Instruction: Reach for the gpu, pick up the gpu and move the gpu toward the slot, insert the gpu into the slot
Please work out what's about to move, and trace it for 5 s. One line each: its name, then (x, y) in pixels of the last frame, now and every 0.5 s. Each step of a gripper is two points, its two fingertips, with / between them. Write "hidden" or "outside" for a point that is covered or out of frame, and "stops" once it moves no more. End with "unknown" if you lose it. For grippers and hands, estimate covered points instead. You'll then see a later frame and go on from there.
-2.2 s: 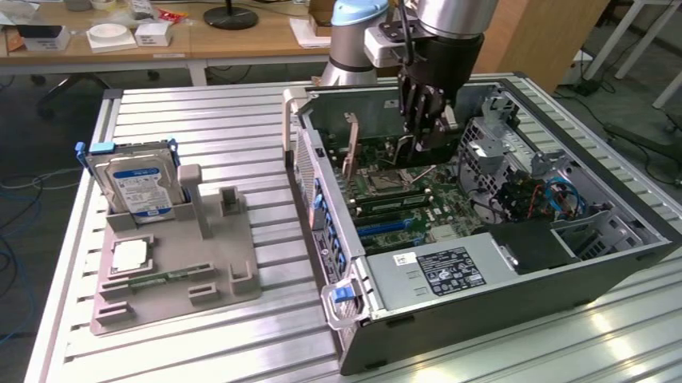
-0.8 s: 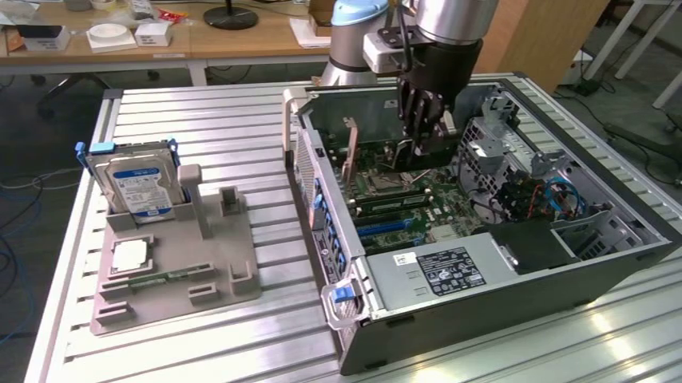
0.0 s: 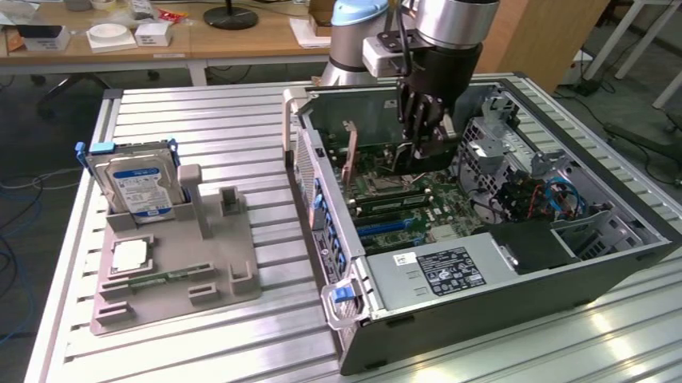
graphics card: (402, 157) (401, 159) (400, 161) (399, 163) (399, 165) (399, 167) (399, 169) (399, 171) (399, 173) stops
gripper: (407, 161)/(412, 169) (407, 163)/(412, 171) (406, 165)/(411, 173) (405, 167)/(410, 175) (405, 169)/(409, 177) (404, 170)/(409, 179) (404, 172)/(409, 181) (405, 174)/(409, 183) (405, 177)/(410, 185) stops

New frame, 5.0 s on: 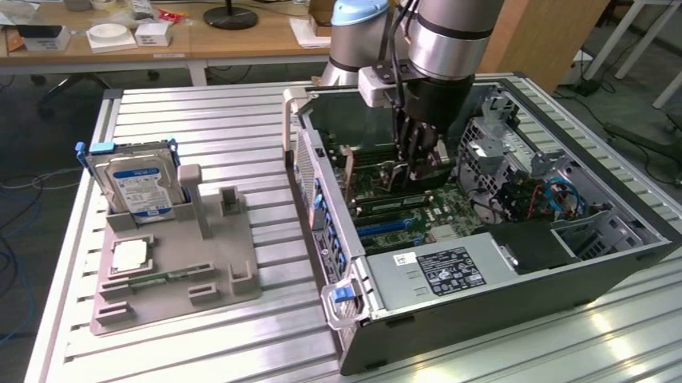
graphics card: (399, 178) (398, 180) (397, 181) (396, 183) (396, 186) (396, 188) (395, 190) (394, 192) (393, 194) stops
gripper: (404, 180)/(408, 189) (403, 182)/(408, 190) (402, 184)/(407, 193) (402, 186)/(406, 195) (401, 188)/(406, 197) (401, 190)/(405, 199) (400, 193)/(405, 201) (399, 195)/(403, 204) (398, 197)/(402, 205) stops

